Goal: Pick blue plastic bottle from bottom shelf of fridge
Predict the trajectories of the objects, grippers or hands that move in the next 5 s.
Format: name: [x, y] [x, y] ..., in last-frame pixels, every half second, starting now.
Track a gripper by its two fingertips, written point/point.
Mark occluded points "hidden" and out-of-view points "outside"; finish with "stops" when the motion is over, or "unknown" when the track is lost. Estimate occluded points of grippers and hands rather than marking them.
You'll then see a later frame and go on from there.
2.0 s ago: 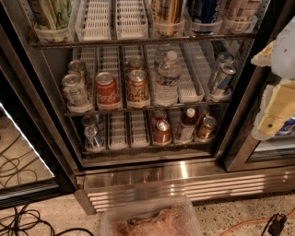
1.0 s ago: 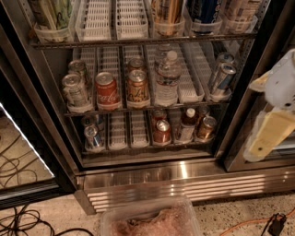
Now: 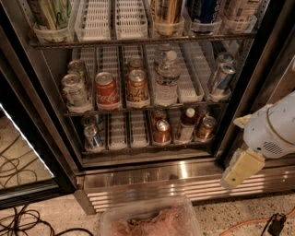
robot gripper: [224, 186]/[234, 121] [215, 196]/[230, 136] [201, 210]/[223, 158] [189, 215]/[218, 170] [183, 207]/[216, 166] [176, 200]/[211, 161] [167, 190]/[204, 155] [165, 186]/[203, 152] [158, 183]/[196, 149] [148, 179]/[189, 151] [141, 176]/[183, 152]

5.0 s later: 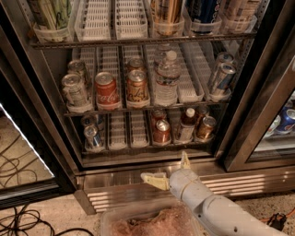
robot gripper: [141, 176]/[183, 152] [148, 169]/[191, 147] [157, 163]/[201, 145] [157, 161]/[201, 144] [157, 157]/[201, 143] [162, 152]/[198, 142] [168, 147]/[194, 142] [169, 145]/[196, 139] [168, 142]/[195, 135] [167, 139]/[193, 133] [167, 136]/[194, 130]

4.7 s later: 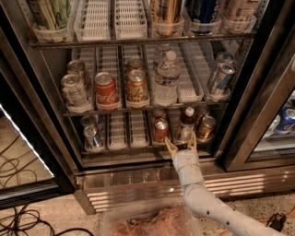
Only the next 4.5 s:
plastic bottle with white cap: [185, 125] [185, 125] [185, 125] [185, 125] [183, 126] [183, 126] [182, 127] [183, 126] [184, 128] [184, 133]
robot gripper: [166, 138]/[193, 132] [168, 135]/[194, 129] [169, 133]/[195, 127] [171, 131]/[196, 126] [172, 130]/[194, 125] [171, 130]/[193, 124] [171, 129]/[193, 123] [171, 126]/[194, 121] [171, 128]/[195, 122] [171, 136]/[195, 127]

